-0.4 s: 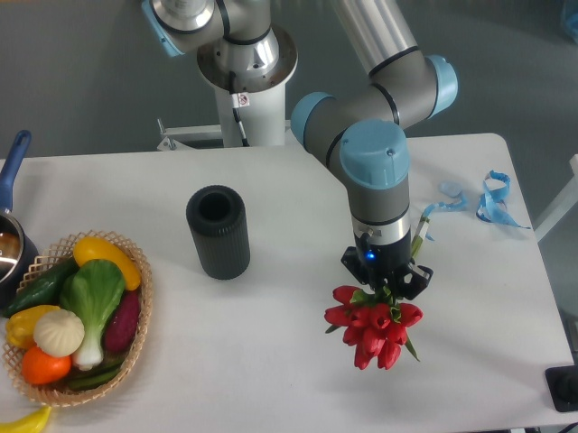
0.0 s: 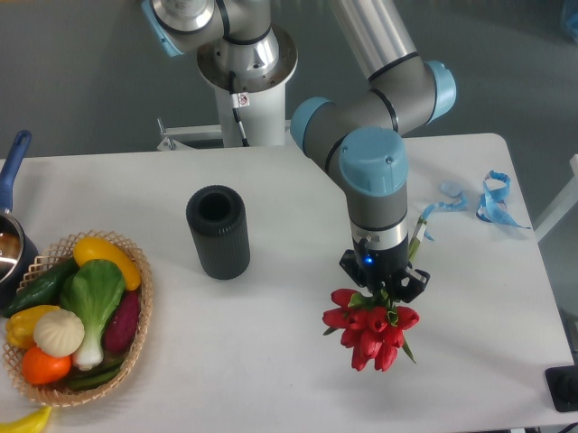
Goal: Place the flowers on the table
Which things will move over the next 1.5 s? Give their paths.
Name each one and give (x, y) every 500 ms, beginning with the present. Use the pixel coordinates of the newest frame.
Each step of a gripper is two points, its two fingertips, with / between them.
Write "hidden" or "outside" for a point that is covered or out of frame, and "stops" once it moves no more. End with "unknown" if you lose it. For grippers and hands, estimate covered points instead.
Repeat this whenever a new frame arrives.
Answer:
red tulip bouquet: (376, 318) (365, 325) (359, 325) (355, 340)
gripper: (389, 303)/(385, 301) (378, 311)/(374, 309) (384, 315)/(354, 302) (395, 306)/(347, 289)

